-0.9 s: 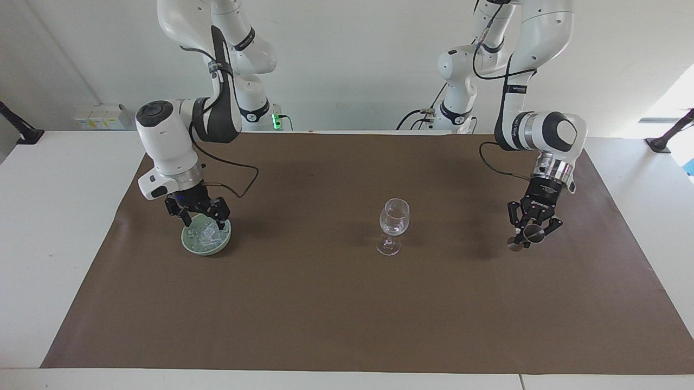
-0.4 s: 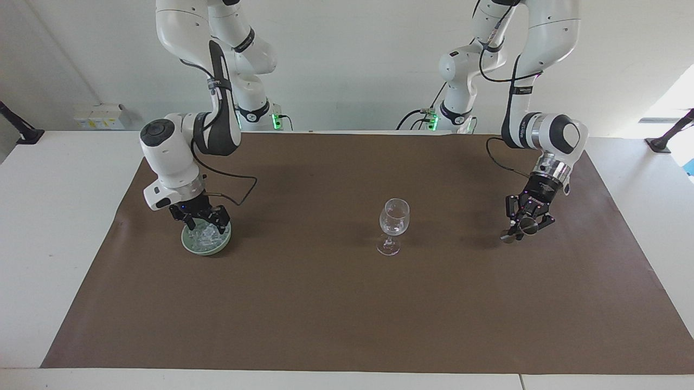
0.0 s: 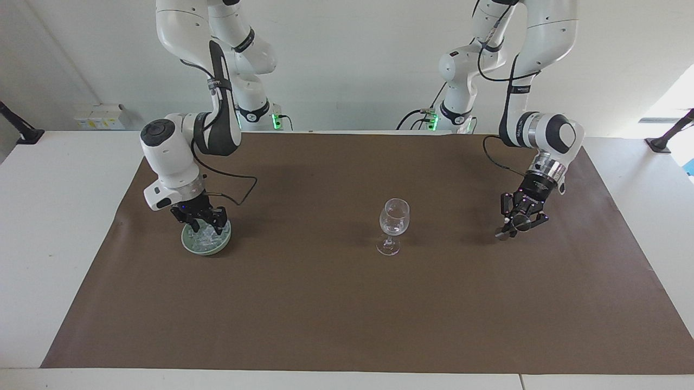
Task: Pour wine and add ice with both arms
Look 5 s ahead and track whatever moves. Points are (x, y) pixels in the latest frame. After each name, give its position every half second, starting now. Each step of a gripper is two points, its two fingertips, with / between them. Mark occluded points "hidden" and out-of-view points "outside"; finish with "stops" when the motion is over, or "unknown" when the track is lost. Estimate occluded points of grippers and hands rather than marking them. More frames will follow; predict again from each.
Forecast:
clear ice cube: (209, 231) (234, 225) (280, 214) (350, 197) (388, 198) (397, 203) (398, 203) (395, 223) stops
robot's left gripper: (509, 235)/(502, 231) (514, 231)/(507, 228) (510, 232)/(503, 228) (508, 233)/(502, 229) (503, 233)/(497, 229) (511, 235)/(493, 225) (517, 235)/(489, 218) (529, 228)/(503, 210) (551, 220)/(526, 202) (567, 209)/(547, 192) (572, 200)/(564, 184)
robot's right gripper: (202, 232)/(214, 233) (206, 231)/(214, 231) (274, 214)/(282, 213) (354, 190)/(362, 188) (392, 200)/(400, 198) (393, 204)/(401, 202) (394, 203)/(402, 202) (392, 204)/(405, 201) (373, 196)/(387, 194) (286, 148)/(313, 148) (222, 117)/(261, 118)

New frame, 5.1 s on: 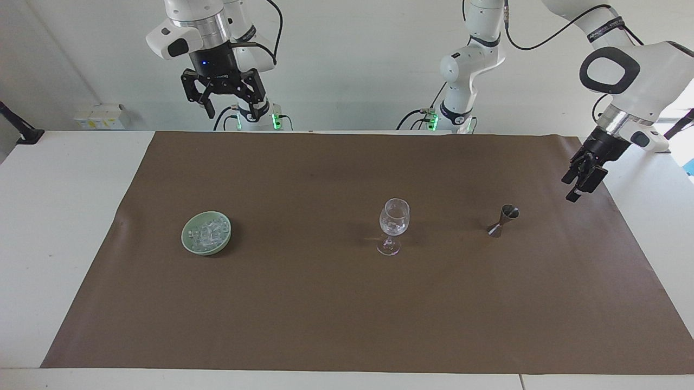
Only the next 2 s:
robot's left gripper: (573, 200)/(566, 183) (571, 187)/(578, 174) (554, 175)/(572, 164) (544, 158)/(575, 152) (532, 144)/(567, 140)
robot's right gripper: (216, 116)/(256, 116) (195, 120)/(235, 121) (194, 122)/(235, 121) (171, 116)/(213, 115) (169, 117)/(210, 116)

